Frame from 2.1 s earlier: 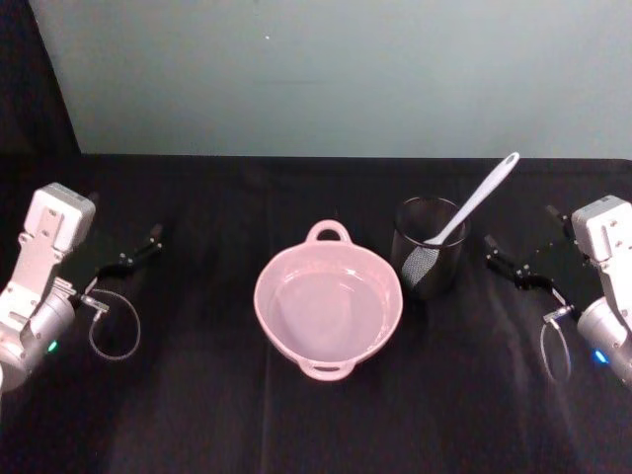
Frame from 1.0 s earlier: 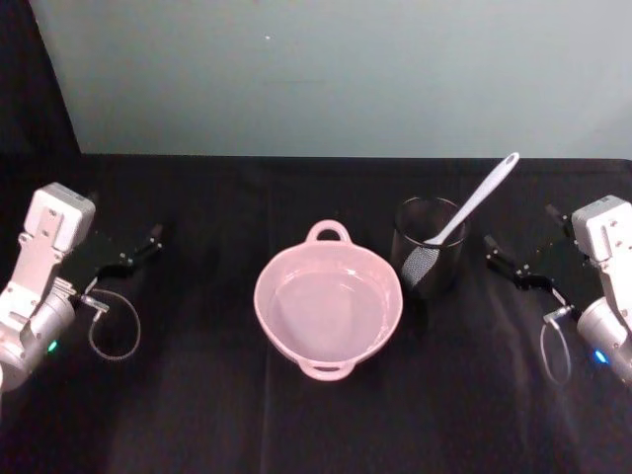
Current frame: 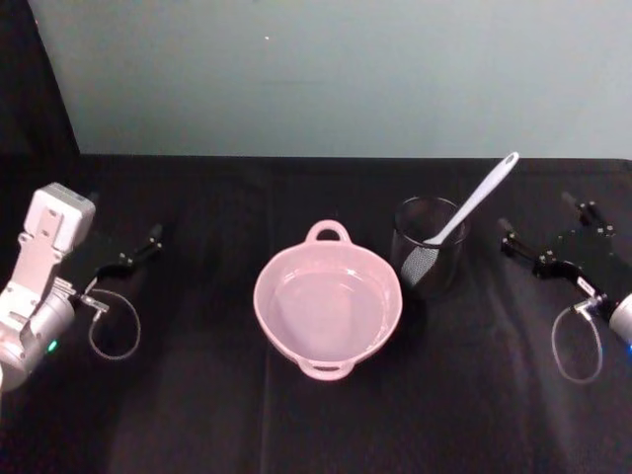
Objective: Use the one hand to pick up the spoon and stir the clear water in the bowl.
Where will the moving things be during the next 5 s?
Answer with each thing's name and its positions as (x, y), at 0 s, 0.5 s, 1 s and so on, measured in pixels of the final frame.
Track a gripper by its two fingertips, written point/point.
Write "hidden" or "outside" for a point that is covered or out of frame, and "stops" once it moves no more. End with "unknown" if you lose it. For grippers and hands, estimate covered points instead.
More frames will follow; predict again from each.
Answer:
white silicone spoon: (457, 220) (457, 220) (457, 220) (457, 220) (457, 220) (457, 220) (455, 219) (460, 209) (475, 162) (476, 121) (405, 174)
robot's right gripper: (499, 227)/(557, 201) (482, 199)/(532, 194) (472, 184)/(517, 191) (461, 177)/(504, 188) (460, 178)/(501, 188) (470, 179)/(492, 185) (480, 183)/(486, 185) (481, 171)/(488, 171) (493, 123)/(500, 121) (497, 73)/(505, 69) (413, 138)/(419, 132)

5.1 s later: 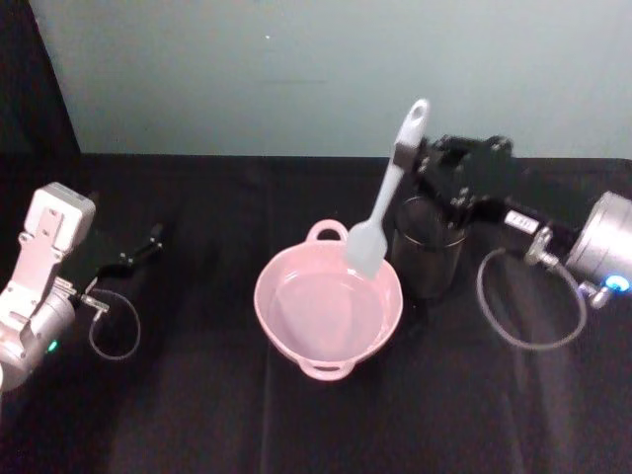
white silicone spoon: (387, 190) (338, 251) (326, 247) (314, 244) (313, 239) (355, 229) (341, 265) (307, 269) (313, 241) (346, 237) (337, 258)
robot's right gripper: (393, 159)/(398, 152) (340, 223)/(344, 215) (333, 251)/(337, 243) (301, 254)/(306, 247) (309, 205)/(315, 200) (353, 198)/(359, 193) (344, 238)/(349, 232) (299, 240)/(304, 234) (304, 209)/(310, 204) (354, 194)/(361, 190) (342, 248)/(347, 243)

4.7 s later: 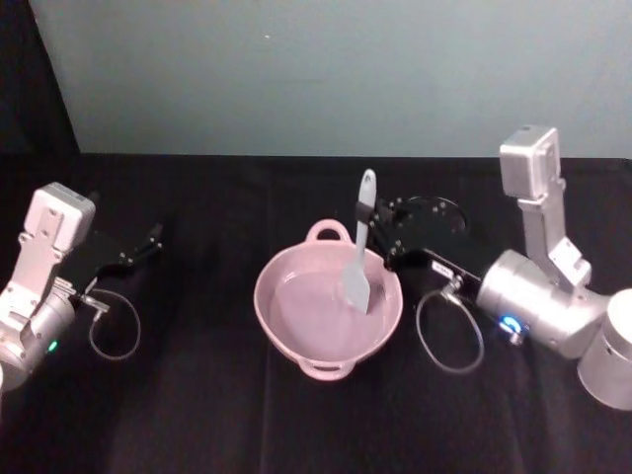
white silicone spoon: (360, 243) (322, 269) (306, 272) (324, 241) (332, 244) (334, 270) (324, 258) (312, 236) (346, 221) (363, 241) (334, 262)
robot's right gripper: (359, 212)/(365, 207) (321, 261)/(326, 255) (288, 238)/(294, 233) (315, 202)/(321, 198) (348, 199)/(355, 195) (338, 237)/(344, 231) (299, 241)/(305, 236) (299, 206)/(306, 202) (341, 181)/(348, 177) (365, 204)/(372, 199) (337, 236)/(343, 232)

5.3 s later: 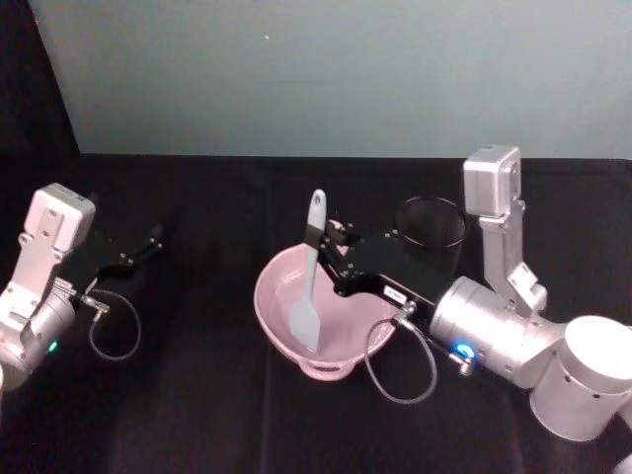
white silicone spoon: (310, 273) (314, 245) (327, 220) (348, 239) (321, 253) (284, 264) (321, 246) (353, 229) (365, 221) (376, 214) (409, 190)
robot's right gripper: (308, 234)/(314, 230) (288, 210)/(295, 205) (319, 183)/(327, 179) (351, 199)/(358, 195) (315, 233)/(322, 228) (279, 226)/(286, 222) (305, 198)/(312, 194) (351, 198)/(358, 194) (336, 226)/(343, 222) (377, 188)/(384, 187) (427, 124)/(434, 124)

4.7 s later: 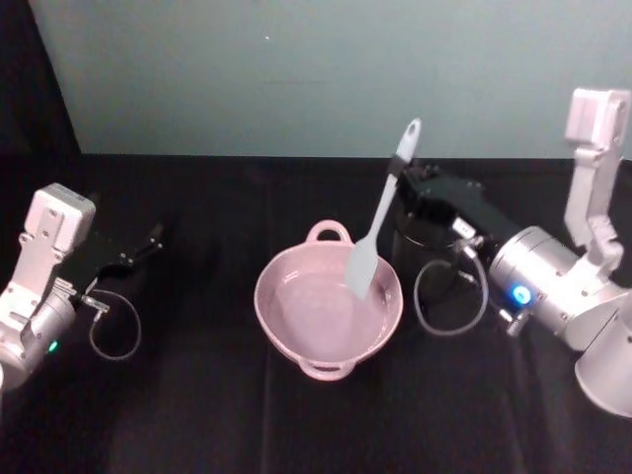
white silicone spoon: (381, 210) (428, 177) (475, 144) (470, 165) (464, 186) (460, 200) (456, 204) (453, 208) (450, 213) stops
robot's right gripper: (395, 162)/(402, 161) (456, 103)/(463, 104) (503, 98)/(510, 101) (502, 124)/(508, 126) (492, 150)/(498, 153) (484, 162)/(490, 164) (478, 164)/(484, 166) (475, 169)/(481, 171) (472, 174)/(478, 176) (467, 171)/(481, 176) (455, 166)/(492, 179)

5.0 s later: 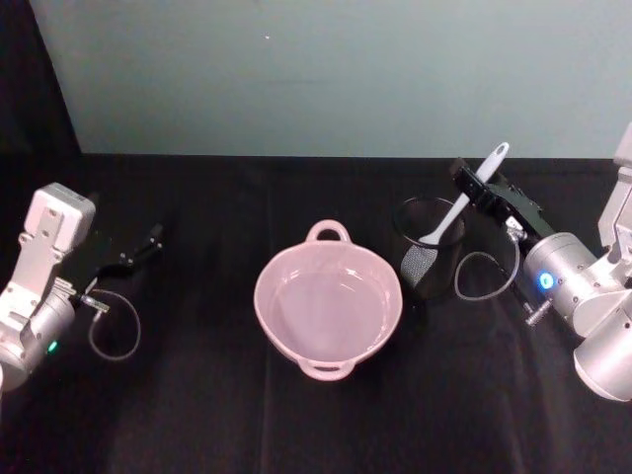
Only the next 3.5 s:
robot's right gripper: (455, 166)/(492, 179) (458, 166)/(509, 177) (498, 175)/(558, 174) (545, 191)/(611, 186) (542, 206)/(607, 198) stops

